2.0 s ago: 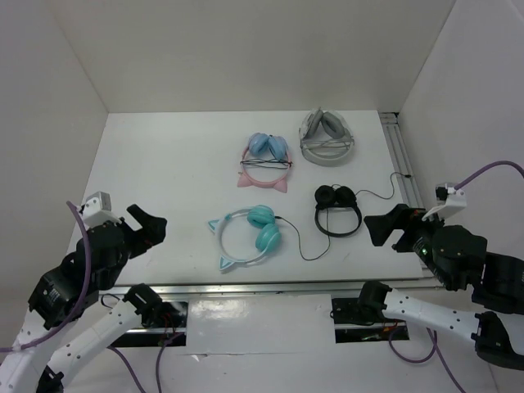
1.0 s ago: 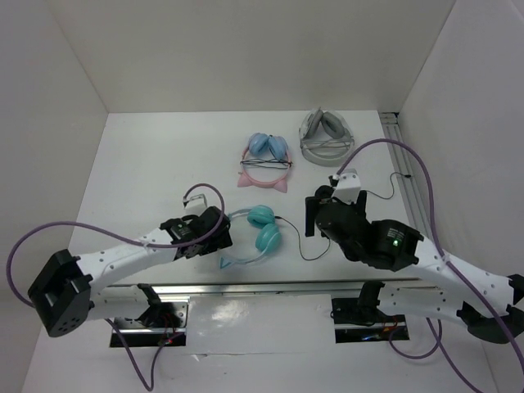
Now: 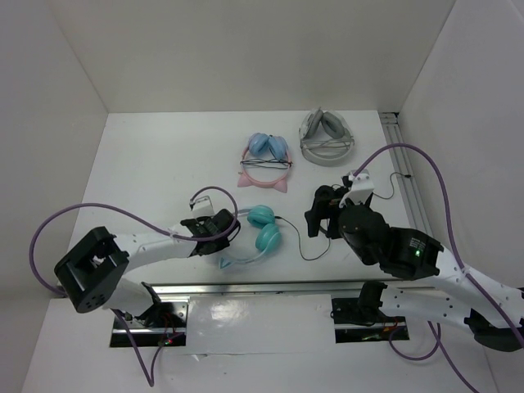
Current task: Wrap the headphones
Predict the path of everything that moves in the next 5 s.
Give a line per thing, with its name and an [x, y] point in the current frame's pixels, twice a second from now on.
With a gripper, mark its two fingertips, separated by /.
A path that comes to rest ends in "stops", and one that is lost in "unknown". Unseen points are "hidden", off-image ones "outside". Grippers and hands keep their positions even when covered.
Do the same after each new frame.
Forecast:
teal cat-ear headphones: [248, 236] [251, 232] [232, 230] [188, 203] [168, 195] [162, 194] [157, 192] [173, 171] [182, 142] [168, 124] [151, 113]
black headphone cable: [332, 214] [332, 213] [330, 211] [317, 200] [309, 200] [307, 197] [304, 197] [302, 203] [298, 198] [286, 194] [273, 193]
robot's left gripper: [210, 246]/[222, 241] [220, 241]/[221, 241] [193, 235]/[194, 235] [140, 204]/[141, 203] [124, 195]/[126, 194] [116, 194]/[118, 193] [114, 194]/[116, 193] [138, 172]/[140, 171] [142, 146]/[144, 145] [124, 141]/[125, 140] [109, 133]/[110, 131]
robot's right gripper: [307, 213]/[337, 208] [307, 212]/[337, 208] [285, 225]/[311, 212] [259, 220]/[284, 203] [254, 207]/[277, 193] [276, 183]/[276, 183] [263, 198]/[263, 198] [240, 212]/[242, 207] [244, 219]/[247, 213] [252, 214]/[256, 209] [256, 217]/[260, 213]

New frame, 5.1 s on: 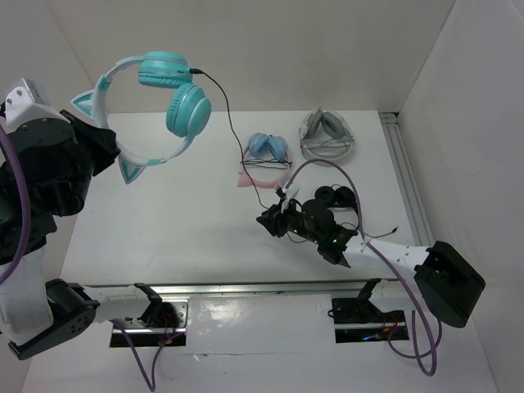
teal cat-ear headphones: [148, 111] [163, 127] [191, 153] [203, 180] [215, 212] [224, 238] [228, 256] [222, 258] [207, 234] [196, 214] [192, 186]
black headphone cable: [270, 192] [266, 194] [262, 211] [256, 226] [251, 244] [252, 251] [258, 245] [257, 240] [250, 219] [247, 208] [241, 204]
robot's left gripper: [108, 133]/[109, 131] [122, 144]/[124, 143] [147, 162]/[149, 161] [161, 174]/[162, 174] [196, 206]/[197, 207] [200, 218]/[202, 219] [203, 226]/[204, 227] [197, 224]/[198, 226] [178, 207]/[179, 208] [160, 200]/[161, 200] [154, 190]/[155, 189]
robot's right gripper: [257, 218]/[261, 214] [261, 204]/[261, 204] [247, 205]/[247, 205] [236, 221]/[236, 221] [240, 215]/[240, 215] [261, 198]/[261, 198] [287, 175]/[287, 175] [277, 172]/[277, 172] [267, 191]/[267, 191] [258, 196]/[258, 196] [241, 218]/[241, 218]

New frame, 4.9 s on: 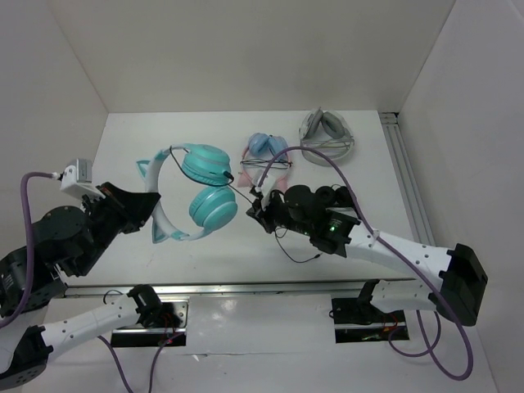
teal cat-ear headphones: [193, 192] [187, 161] [182, 149] [183, 147] [183, 146] [183, 144] [181, 140] [199, 162] [204, 203] [210, 205] [207, 164]
black headphone cable: [246, 201] [222, 213] [206, 209] [204, 212] [203, 213] [203, 215] [202, 215] [208, 221] [225, 221] [226, 226] [206, 213]
robot's left gripper: [156, 192]/[158, 192] [153, 176]/[155, 175] [144, 164]/[146, 163] [144, 161]/[146, 160] [142, 160]/[144, 159] [142, 156]/[144, 155] [139, 153]/[141, 152] [155, 166]/[157, 166] [167, 196]/[168, 196] [171, 199]/[173, 199] [167, 173]/[169, 173]
robot's right gripper: [247, 212]/[247, 212] [228, 252]/[228, 252] [219, 284]/[218, 284] [219, 319]/[217, 316] [222, 334]/[221, 331] [226, 347]/[224, 342] [225, 348]/[225, 348] [220, 313]/[220, 313] [242, 264]/[242, 264] [230, 275]/[230, 275] [214, 311]/[214, 311]

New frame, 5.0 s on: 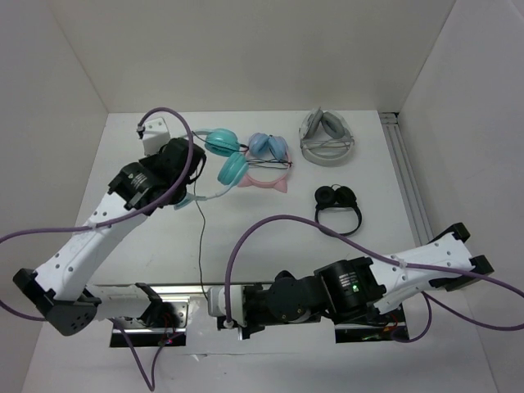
teal cat-ear headphones: [207, 164] [210, 179] [179, 149] [169, 146] [180, 160] [196, 176] [215, 201] [214, 200] [211, 197] [228, 235] [238, 256]
black headphone cable: [206, 213] [207, 219] [188, 204] [190, 201] [198, 206] [209, 209] [231, 202] [229, 205] [227, 205] [244, 230] [252, 246]
robot's left gripper: [167, 173]/[169, 173] [170, 185]/[172, 184] [137, 162]/[139, 161] [128, 160]/[129, 159] [131, 162]/[133, 161] [158, 178]/[159, 178] [185, 191]/[186, 191] [180, 191]/[182, 191] [174, 189]/[176, 189] [200, 215]/[201, 216] [214, 232]/[215, 233]
robot's right gripper: [214, 311]/[214, 311] [220, 303]/[220, 303] [230, 295]/[230, 295] [238, 293]/[238, 293] [238, 291]/[238, 291] [231, 263]/[231, 263] [234, 185]/[234, 185] [215, 195]/[215, 195] [209, 205]/[209, 205] [251, 171]/[251, 171] [282, 158]/[282, 158]

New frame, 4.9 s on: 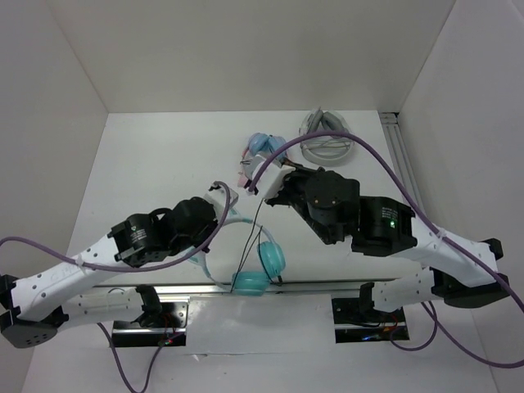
teal cat-ear headphones: [239, 255] [233, 261] [229, 249] [229, 229] [233, 209] [232, 193] [230, 184] [230, 181] [230, 182] [232, 184] [234, 185]
black headphone cable: [254, 244] [244, 254] [243, 238] [243, 222] [241, 209] [236, 193] [234, 181] [233, 179] [233, 179] stops
robot's left gripper: [214, 229]/[215, 231] [209, 228]/[210, 229] [198, 216]/[200, 217] [193, 201]/[194, 202] [196, 194]/[198, 195] [190, 180]/[192, 180] [187, 175]/[189, 175] [186, 173]/[188, 173] [188, 174]/[190, 174] stops
robot's right gripper: [281, 158]/[281, 158] [277, 153]/[277, 153] [266, 164]/[266, 164] [246, 188]/[246, 188] [231, 210]/[231, 210] [224, 223]/[224, 221] [221, 218]/[224, 211] [221, 221]/[230, 205] [219, 223]/[227, 208] [222, 212]/[233, 197] [221, 220]/[231, 204]

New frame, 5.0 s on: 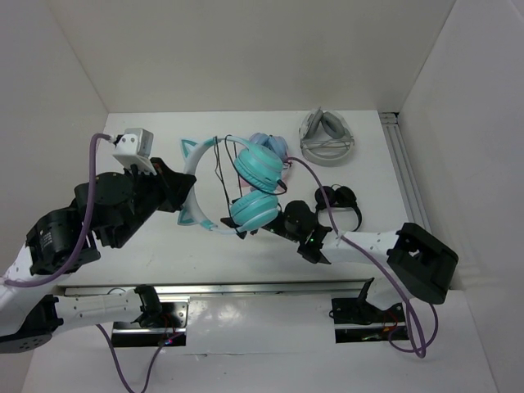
teal cat-ear headphones: [234, 185] [233, 186] [221, 185] [216, 176] [218, 187] [224, 203] [237, 229] [248, 245] [242, 254] [237, 259] [237, 259]
black headphone cable: [237, 181] [237, 182] [226, 181] [221, 179] [223, 193] [232, 211] [246, 231] [254, 243] [249, 252] [245, 257] [245, 257]
robot's left gripper: [192, 176]/[193, 176] [192, 176]/[194, 176] [177, 179]/[179, 179] [173, 178]/[175, 177] [178, 185]/[180, 185] [187, 192]/[189, 192] [205, 207]/[207, 207] [222, 218]/[224, 219] [224, 225]/[225, 226] [220, 228]/[221, 230] [222, 229]/[223, 230]
robot's right gripper: [221, 219]/[231, 202] [220, 212]/[221, 210] [223, 231]/[223, 231] [220, 255]/[220, 255] [222, 255]/[222, 255] [230, 255]/[230, 255] [237, 254]/[237, 254] [243, 252]/[243, 252] [245, 253]/[245, 251] [251, 244]/[252, 243] [260, 232]/[260, 231]

